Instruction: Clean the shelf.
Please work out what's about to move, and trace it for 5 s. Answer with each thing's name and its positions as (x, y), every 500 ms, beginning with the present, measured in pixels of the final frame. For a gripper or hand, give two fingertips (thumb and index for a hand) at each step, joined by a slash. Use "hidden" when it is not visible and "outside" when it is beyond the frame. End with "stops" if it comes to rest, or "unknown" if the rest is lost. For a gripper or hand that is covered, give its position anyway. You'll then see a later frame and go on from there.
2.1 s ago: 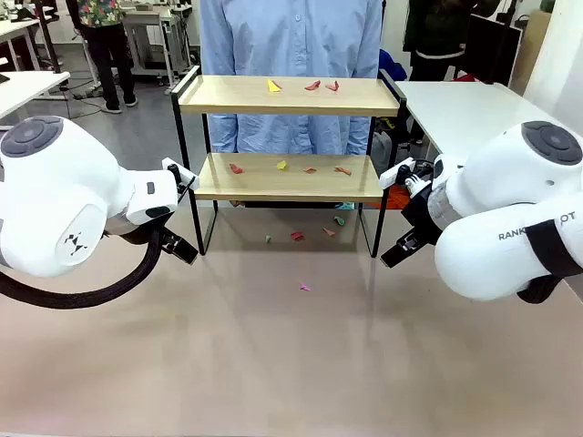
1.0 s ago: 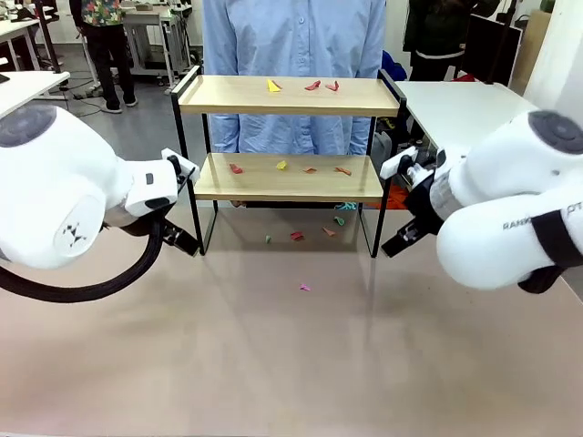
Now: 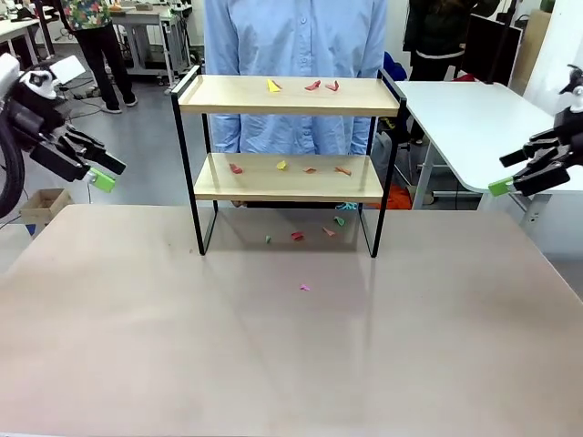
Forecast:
teal microfiber duster: (346, 204) (346, 204) (346, 204) (346, 204) (344, 204) (344, 204) (344, 204) (344, 204) hidden (426, 42) (433, 68)
hand on the right: outside outside outside outside outside outside outside outside (352, 173)/(358, 186) (409, 45)/(419, 66) (420, 57)/(429, 77)
robot's left gripper: (112, 188)/(125, 170) (113, 189)/(127, 170) (109, 182)/(122, 167) (105, 173)/(121, 158) (115, 182)/(131, 161) (109, 171)/(124, 150) (104, 164)/(119, 145) stops
robot's right gripper: (502, 165)/(491, 189) (501, 166)/(489, 188) (505, 164)/(500, 184) (501, 167)/(513, 189) (493, 167)/(504, 186) (496, 158)/(507, 177) stops

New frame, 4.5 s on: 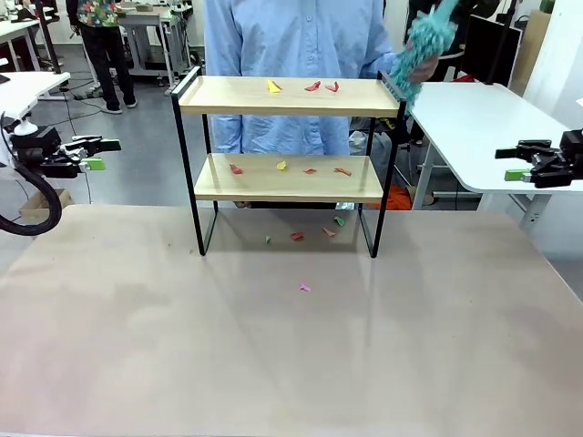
teal microfiber duster: (426, 42) (433, 68) (439, 91) (440, 96) (437, 96) (434, 96) (431, 96) (428, 96) stops
hand on the right: (409, 45)/(419, 66) (420, 57)/(429, 77) (429, 69)/(438, 86) (427, 79)/(440, 90) (422, 80)/(437, 90) (420, 80)/(434, 90) (418, 79)/(432, 89) (416, 79)/(430, 89) (412, 81)/(428, 89) stops
robot's right gripper: (497, 156)/(506, 174) (497, 156)/(506, 174) (497, 156)/(506, 174) (497, 156)/(506, 175) (528, 126)/(534, 142) (533, 82)/(509, 90) (517, 89)/(486, 95) (514, 79)/(478, 87) (475, 93)/(437, 97) (463, 115)/(436, 118) (458, 120)/(447, 121)

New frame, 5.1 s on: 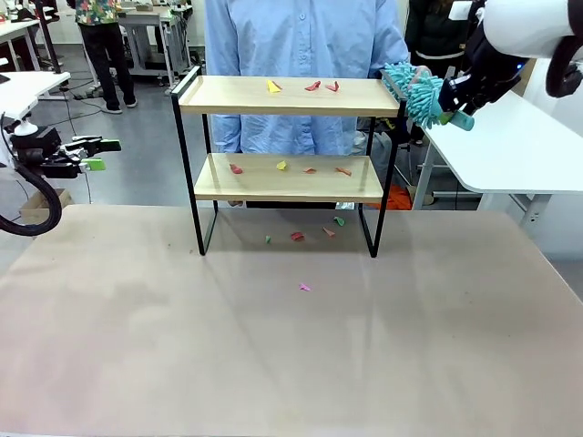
teal microfiber duster: (425, 96) (429, 95) (432, 96) (433, 99) (442, 103) (457, 143) (472, 206) (487, 269) (465, 270) (446, 271) (446, 271)
hand on the left: (241, 202)/(235, 206) (242, 202)/(236, 206) (242, 202)/(236, 207) (242, 202)/(236, 207) (242, 202)/(236, 206) (242, 202)/(236, 206) (242, 202)/(236, 206) (242, 202)/(236, 206) (243, 202)/(237, 205) (248, 193)/(241, 198) (271, 141)/(263, 151)
hand on the right: (411, 81)/(427, 89) (419, 75)/(432, 84) (422, 90)/(431, 99) outside outside outside outside outside outside outside outside
robot's right gripper: (464, 118)/(444, 121) (461, 120)/(456, 121) (461, 120)/(455, 121) (462, 122)/(456, 122) (464, 122)/(458, 123) (562, 140)/(556, 141) outside outside (523, 241)/(524, 244) (533, 243)/(535, 246) (533, 243)/(535, 246)

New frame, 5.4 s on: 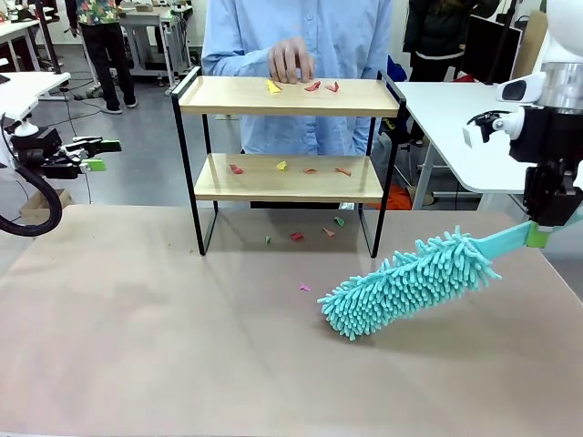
teal microfiber duster: (446, 271) (446, 271) (446, 271) (446, 271) (446, 269) (444, 260) (442, 251) (427, 223) (366, 136) (337, 116) (298, 83)
hand on the left: (311, 76)/(304, 81) (311, 72)/(303, 75) (311, 69)/(302, 70) (309, 71)/(301, 72) (305, 71)/(298, 73) (304, 71)/(298, 73) (304, 72)/(298, 74) (304, 72)/(298, 75) (305, 75)/(299, 81) (303, 74)/(296, 80) (290, 86)/(284, 90)
robot's right gripper: (533, 243)/(535, 246) (533, 243)/(535, 246) (533, 243)/(535, 246) (533, 243)/(535, 246) (533, 243)/(535, 246) (533, 243)/(535, 246) (533, 243)/(535, 246) (529, 197)/(531, 201) (444, 127)/(442, 128) (428, 125)/(424, 126) (356, 84)/(350, 85)

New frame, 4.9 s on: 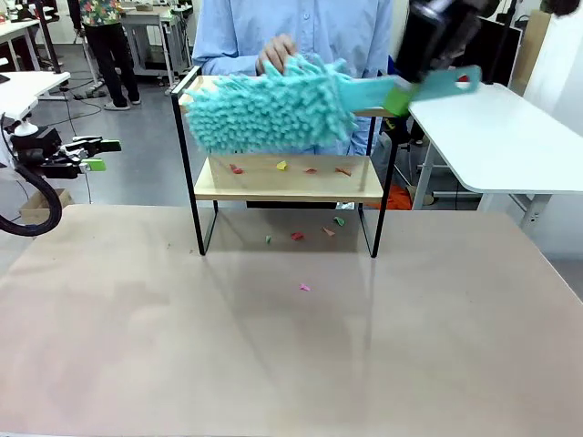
teal microfiber duster: (319, 102) (225, 26) (187, 27) (190, 55) (193, 72) (196, 78) (250, 81) (305, 68) (339, 44) (373, 20) (335, 43)
yellow paper scrap: hidden (272, 86) (272, 86) (272, 86) (272, 86) (272, 86) hidden hidden hidden (371, 176) (371, 176)
red paper scrap: hidden (312, 86) (312, 86) (312, 86) (312, 86) (312, 86) (314, 86) (338, 119) (377, 173) (416, 227) (432, 249)
bent red paper scrap: hidden (332, 86) (332, 86) (332, 86) (332, 86) (332, 86) (332, 86) (348, 113) (373, 156) (399, 199) (409, 217)
thin red paper scrap: hidden (277, 85) (277, 85) (277, 85) (277, 85) (277, 85) hidden hidden hidden (420, 218) (420, 218)
hand on the left: (297, 66)/(291, 72) (271, 146)/(262, 143) outside outside outside outside outside outside outside (240, 199)/(234, 202) outside
robot's right gripper: (385, 102)/(379, 103) (265, 34)/(255, 32) (200, 38)/(190, 35) (180, 68)/(171, 66) (190, 89)/(181, 88) (188, 92)/(179, 90) (240, 98)/(232, 96) (350, 114)/(342, 113) (397, 111)/(388, 109) (396, 63)/(387, 60) (361, 43)/(352, 40)

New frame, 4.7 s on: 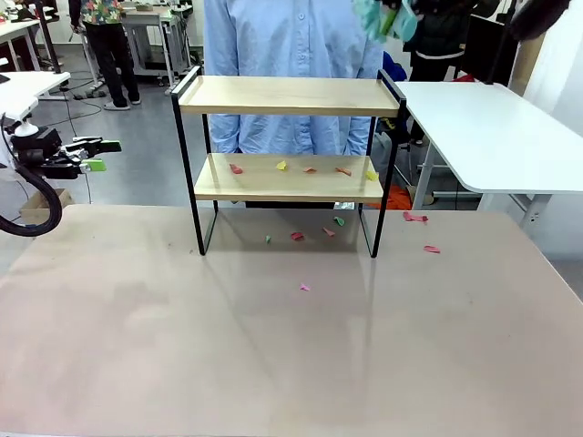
teal microfiber duster: (386, 11) (300, 65) (320, 156) (366, 258) (374, 269) (381, 280) (387, 289) stops
hand on the left: (240, 199)/(234, 202) outside outside (241, 199)/(236, 202) outside outside outside (288, 199)/(281, 205) (296, 204)/(290, 211) stops
robot's right gripper: (395, 33)/(386, 30) (341, 83)/(333, 81) (389, 180)/(385, 183) (453, 263)/(451, 268) (478, 297)/(477, 302) stops

